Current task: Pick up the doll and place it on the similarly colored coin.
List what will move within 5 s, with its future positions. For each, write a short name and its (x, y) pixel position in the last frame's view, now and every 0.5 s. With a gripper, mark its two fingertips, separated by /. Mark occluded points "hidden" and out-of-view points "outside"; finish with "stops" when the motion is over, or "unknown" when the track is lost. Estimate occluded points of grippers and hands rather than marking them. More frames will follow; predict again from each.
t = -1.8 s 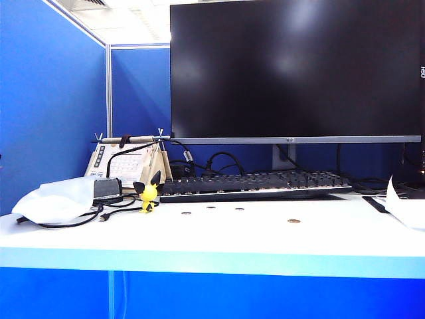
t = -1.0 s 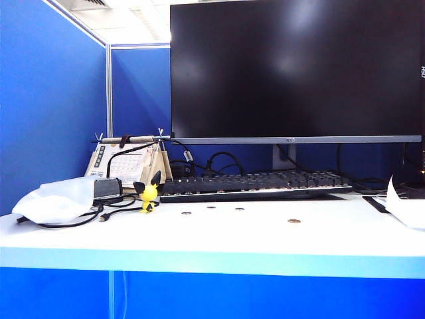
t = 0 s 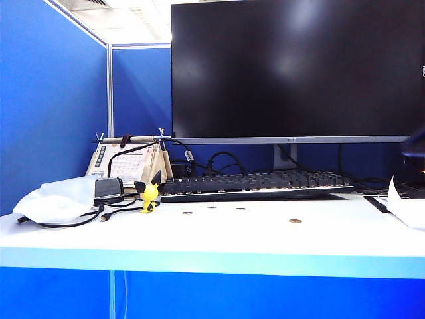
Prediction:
robot's left gripper: outside outside outside (3, 154)/(3, 154) (13, 113)/(13, 113) (15, 127)/(15, 127) (53, 88)/(59, 84) (59, 75)/(101, 58) (87, 122)/(132, 117) (124, 160)/(162, 160) (126, 169)/(161, 169)
robot's right gripper: (410, 150)/outside (424, 160)/outside (407, 71)/outside (374, 118)/(423, 122) (354, 102)/(399, 108) (354, 113)/(400, 124) (357, 122)/(403, 133) (357, 122)/(403, 133) (357, 122)/(403, 133) (355, 123)/(401, 136) (357, 131)/(404, 144)

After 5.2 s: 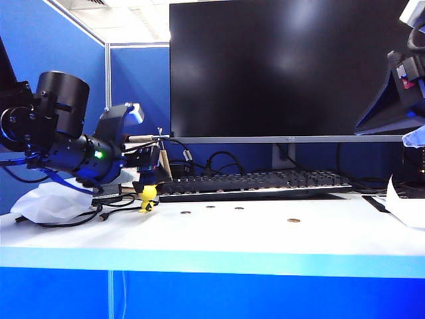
yellow and black doll: (148, 193) (148, 193) (148, 193) (148, 193) (148, 193) (148, 193) (151, 191) (187, 161) (269, 145) (295, 159) (300, 173)
robot's left gripper: (137, 175)/(170, 175) (135, 194)/(168, 195) (145, 179)/(177, 179) (143, 193)/(176, 191) (145, 196)/(169, 195) (150, 194)/(162, 193) (153, 194)/(163, 193) (179, 163)/(189, 161) (271, 143)/(283, 141) (300, 163)/(313, 161) (303, 174)/(316, 171)
robot's right gripper: (357, 131)/(404, 145) (358, 132)/(405, 145) (363, 144)/(411, 156) (361, 127)/(409, 139) (368, 128)/(418, 139) (368, 128)/(417, 139) (368, 128)/(417, 139) (368, 127)/(417, 138) (367, 122)/(415, 133) (364, 109)/(412, 121) (364, 108)/(411, 121)

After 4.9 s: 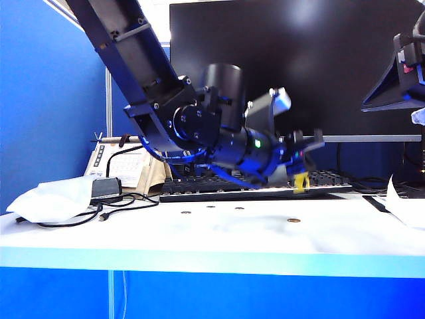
yellow and black doll: (300, 169) (298, 191) (294, 195) (289, 198) (291, 198) stops
robot's left gripper: (303, 166)/(316, 163) (303, 194)/(316, 192) (298, 197)/(311, 195) (292, 201)/(304, 199) (296, 201)/(309, 199) (293, 203)/(317, 199) (286, 204)/(326, 198) (284, 168)/(326, 160) (243, 93)/(280, 80) (113, 102)/(156, 97) (5, 139)/(62, 135)
robot's right gripper: (364, 108)/(412, 121) (364, 109)/(412, 122) (364, 109)/(412, 123) (364, 109)/(412, 123) (364, 109)/(412, 123) (364, 110)/(412, 123) (364, 110)/(412, 123) (364, 111)/(412, 124) (365, 113)/(413, 126) (366, 110)/(415, 123) (403, 72)/outside

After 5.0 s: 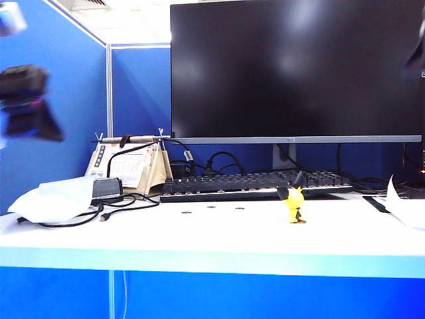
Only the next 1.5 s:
robot's left gripper: (10, 137)/(67, 133) outside/(17, 185) outside/(1, 213) outside
robot's right gripper: (400, 78)/outside outside outside outside

